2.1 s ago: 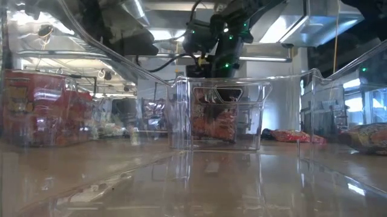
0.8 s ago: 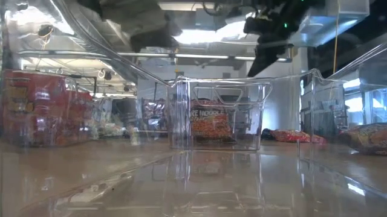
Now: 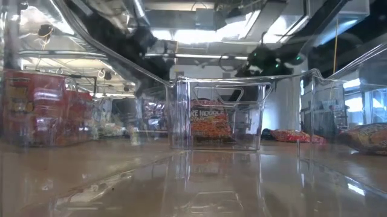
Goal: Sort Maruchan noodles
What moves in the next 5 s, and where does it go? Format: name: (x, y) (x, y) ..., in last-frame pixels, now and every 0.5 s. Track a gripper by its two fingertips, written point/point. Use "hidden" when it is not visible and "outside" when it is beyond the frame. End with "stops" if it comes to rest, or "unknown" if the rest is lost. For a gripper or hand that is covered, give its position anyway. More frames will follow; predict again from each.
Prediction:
empty clear plastic bin: (207, 134) (209, 134) (211, 134) (214, 134) (216, 134) (218, 134) (226, 130) (234, 127) (245, 122) (249, 121) (248, 121)
robot's left gripper: (171, 101)/(177, 97) (176, 122)/(181, 116) (183, 129)/(188, 123) (187, 125)/(191, 119) (173, 127)/(178, 123) (181, 113)/(186, 110) (178, 121)/(182, 118) (176, 125)/(178, 125) (186, 127)/(187, 128) (189, 127)/(189, 127) (187, 110)/(187, 110)
robot's right gripper: (226, 104)/(232, 110) (214, 116)/(221, 127) (211, 120)/(218, 129) (210, 116)/(215, 126) (219, 117)/(224, 127) (225, 120)/(229, 131) (226, 120)/(229, 132) (225, 120)/(229, 131) (223, 121)/(226, 131) (222, 120)/(224, 131) (226, 109)/(229, 118)

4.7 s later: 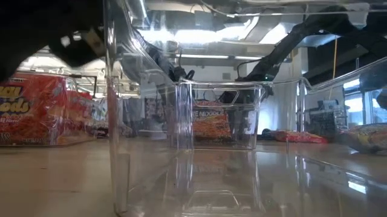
black Maruchan Fire Noodle packet: (193, 127) (193, 124) (195, 118) (199, 107) (204, 93) (209, 79) (215, 64) (210, 68) (213, 106) (215, 118) (215, 118)
robot's left gripper: (187, 127)/(187, 127) (189, 98)/(189, 98) (195, 90)/(195, 90) (200, 84)/(200, 84) (205, 70)/(205, 70) (199, 55)/(200, 55) (164, 47)/(164, 47) (146, 64)/(146, 64) (147, 64)/(147, 64) (150, 61)/(149, 60) (150, 59)/(149, 59)
robot's right gripper: (222, 120)/(224, 130) (228, 96)/(231, 106) (224, 90)/(225, 99) (211, 88)/(211, 92) (209, 80)/(206, 87) (212, 77)/(212, 77) (217, 58)/(217, 59) (207, 57)/(207, 57) (204, 103)/(204, 103) (206, 115)/(205, 114) (222, 79)/(218, 84)

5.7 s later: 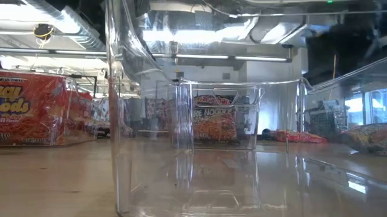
empty clear plastic bin: (248, 121) (248, 121) (248, 121) (248, 121) (248, 121) (248, 121) (248, 121) (233, 121) (221, 122) stops
black Maruchan Fire Noodle packet: (370, 139) (368, 139) (336, 140) (336, 140) (334, 140) (331, 140) (329, 139) (326, 131) (311, 86) (252, 41) (221, 70)
robot's left gripper: (154, 60)/(154, 60) (148, 65)/(147, 64) (145, 60)/(145, 59) (147, 57)/(147, 57) stops
robot's right gripper: (345, 81)/(349, 93) outside (319, 93)/(328, 106) (309, 118)/(319, 134) (322, 112)/(329, 136) (323, 121)/(330, 145) (331, 125)/(334, 141) (333, 114)/(333, 116) (314, 62)/(313, 64) (255, 26)/(255, 26) (221, 58)/(221, 58)

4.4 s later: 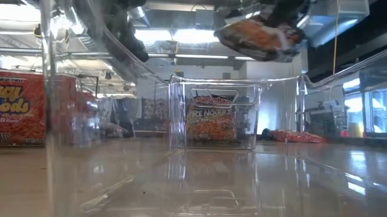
black Maruchan Fire Noodle packet: (261, 38) (222, 60) (216, 103) (215, 117) stops
dark noodle packet: (111, 130) (111, 130) (111, 130) (111, 130) (111, 130) (111, 130) (111, 130) (111, 130) (111, 130) (111, 130) (130, 130)
robot's left gripper: (148, 57)/(147, 56) (148, 57)/(147, 56) (148, 57)/(148, 56) (150, 55)/(150, 54) (155, 49)/(154, 48) (170, 54)/(169, 54) (178, 64)/(178, 64) (178, 63)/(179, 62) (137, 76)/(141, 76) (101, 112)/(106, 114) (123, 125)/(128, 126)
robot's right gripper: (266, 25)/(266, 25) (223, 48)/(223, 48) (218, 90)/(218, 90) (215, 103)/(213, 101) (228, 71)/(225, 72) (252, 51)/(247, 55) (256, 70)/(253, 73) (249, 48)/(248, 57) (244, 55)/(243, 61) (244, 57)/(244, 64) (245, 58)/(244, 64)

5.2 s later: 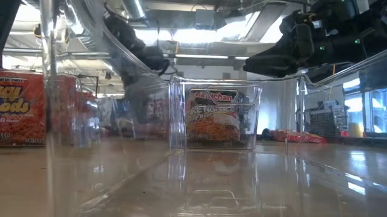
empty clear plastic bin: (221, 122) (221, 122) (221, 122) (221, 122) (221, 122) (221, 122) (221, 122) (220, 122) (218, 120) (215, 118) (210, 117)
dark noodle packet: (139, 130) (141, 130) (145, 130) (153, 129) (162, 129) (168, 128) hidden hidden hidden hidden hidden
robot's left gripper: (142, 124)/(145, 123) (151, 107)/(154, 108) (124, 120)/(127, 121) (158, 130)/(161, 131) (179, 107)/(182, 108) (157, 115)/(161, 115) (175, 134)/(178, 135) (181, 133)/(183, 134) (186, 130)/(189, 131) stops
robot's right gripper: (245, 58)/(244, 64) (242, 55)/(243, 62) (241, 57)/(243, 61) (241, 60)/(244, 63) (232, 70)/(237, 74) (229, 76)/(237, 83) (231, 107)/(239, 117) (218, 108)/(224, 120) (210, 117)/(215, 128) (207, 116)/(210, 126) (208, 123)/(208, 123)

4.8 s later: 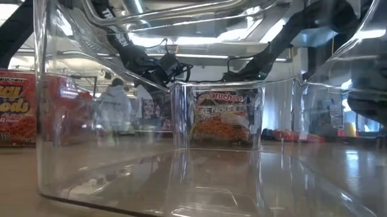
empty clear plastic bin: (215, 118) (203, 116) (203, 116) (203, 116) (203, 116) (199, 118) (194, 120) (191, 120) stops
robot's left gripper: (188, 129)/(191, 129) (178, 107)/(181, 108) (175, 95)/(178, 96) (172, 124)/(175, 126) (172, 125)/(175, 126) (173, 124)/(176, 126) (172, 116)/(175, 117) (174, 98)/(177, 99) (173, 79)/(176, 79) (172, 80)/(175, 81) (178, 85)/(181, 85)
robot's right gripper: (207, 122)/(208, 125) (207, 110)/(207, 110) (211, 104)/(211, 104) (219, 120)/(226, 129) (207, 118)/(214, 129) (207, 129)/(209, 131) (210, 119)/(210, 119) (207, 105)/(207, 105) (201, 93)/(201, 93) (190, 89)/(190, 89) (218, 88)/(218, 88)

